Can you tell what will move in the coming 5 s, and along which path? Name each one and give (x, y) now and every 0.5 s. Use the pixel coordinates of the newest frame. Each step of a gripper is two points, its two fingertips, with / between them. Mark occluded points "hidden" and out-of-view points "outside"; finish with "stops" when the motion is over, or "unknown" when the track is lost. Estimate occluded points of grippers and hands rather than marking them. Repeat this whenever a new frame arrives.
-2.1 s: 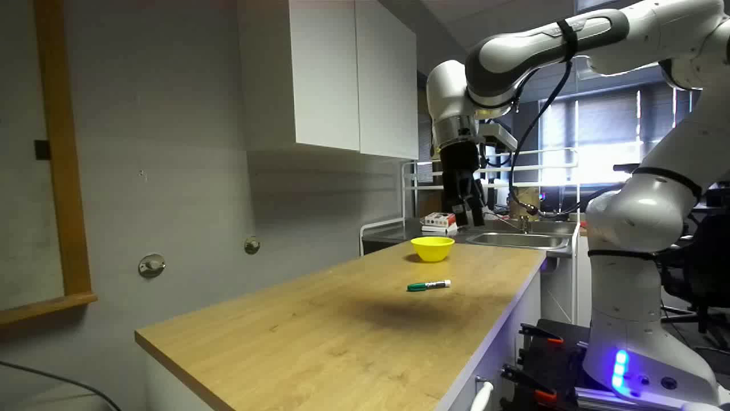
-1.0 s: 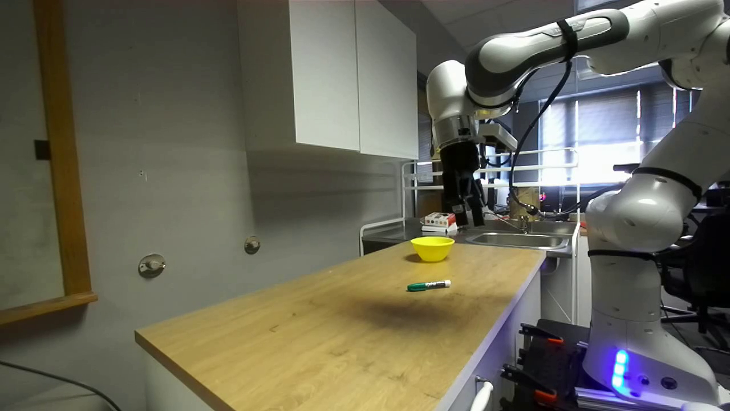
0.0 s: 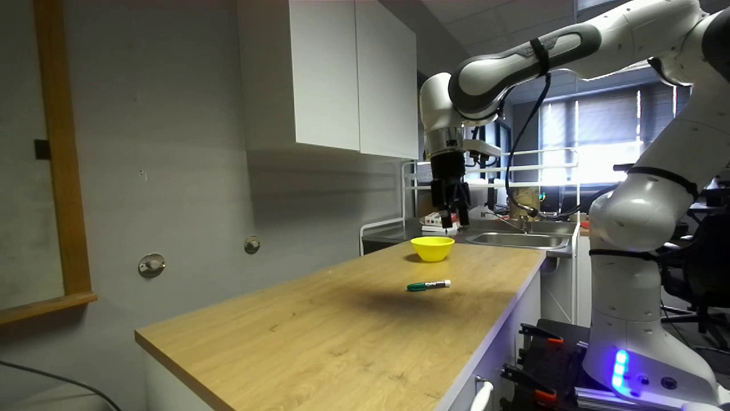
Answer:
green and white marker: (429, 285) (429, 285) (429, 285) (429, 285) (429, 285) (430, 277) (434, 260) (437, 243) (417, 213) (404, 197) (412, 212)
gripper: (463, 223)/(447, 225) (451, 233)/(445, 240) (436, 250)/(439, 257) (421, 264)/(424, 272) (422, 277)/(426, 285) (422, 281)/(424, 286) (426, 280)/(427, 283) (430, 249)/(427, 251) (411, 198)/(406, 198) (401, 194)/(395, 194) (415, 214)/(409, 214)

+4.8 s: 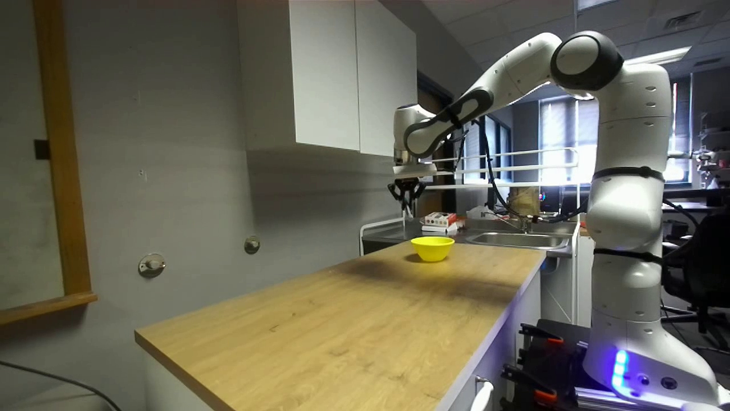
green and white marker: (409, 208) (417, 220) (423, 227) (428, 229) (434, 227) (439, 223) (439, 227) (429, 233) (426, 235) (429, 239) (431, 243)
gripper: (409, 207)/(404, 207) (421, 219)/(415, 220) (428, 226)/(423, 227) (433, 228)/(428, 228) (441, 225)/(435, 226) (445, 219)/(440, 219) (444, 222)/(439, 222) (433, 227)/(428, 228) (429, 230)/(424, 231) (433, 231)/(428, 232) (437, 235)/(427, 237)

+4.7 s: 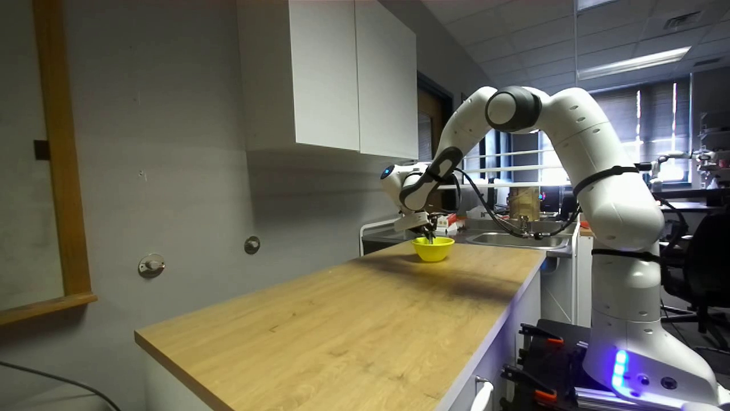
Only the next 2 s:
gripper: (434, 234)/(429, 236) (439, 233)/(424, 236) (441, 230)/(422, 234) (441, 220)/(421, 223) (430, 214)/(409, 213)

